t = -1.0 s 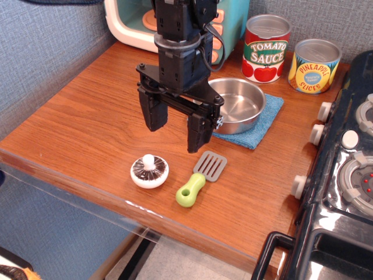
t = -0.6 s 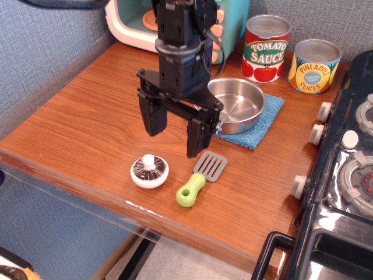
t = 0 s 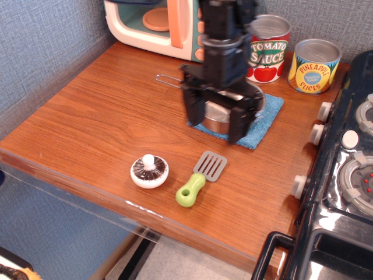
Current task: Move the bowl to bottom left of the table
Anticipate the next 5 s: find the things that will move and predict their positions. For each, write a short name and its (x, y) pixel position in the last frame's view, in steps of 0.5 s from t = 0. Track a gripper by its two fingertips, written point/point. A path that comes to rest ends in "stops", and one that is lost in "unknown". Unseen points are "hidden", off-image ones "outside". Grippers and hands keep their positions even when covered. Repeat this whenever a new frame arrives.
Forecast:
silver metal pan: (228, 106) (228, 106) (228, 106) (227, 102) (226, 98) (197, 88) (114, 121) (92, 131) (76, 137) (85, 141) (85, 141)
black robot gripper: (195, 124)/(234, 142) (227, 110)/(264, 127) (239, 106)/(275, 121) (244, 109)/(267, 119) (250, 112)/(259, 118) (221, 88)/(229, 95) (135, 124)/(144, 129) (114, 136)/(123, 142) (97, 142)/(107, 147) (108, 132)/(135, 143) (114, 116)/(150, 132)

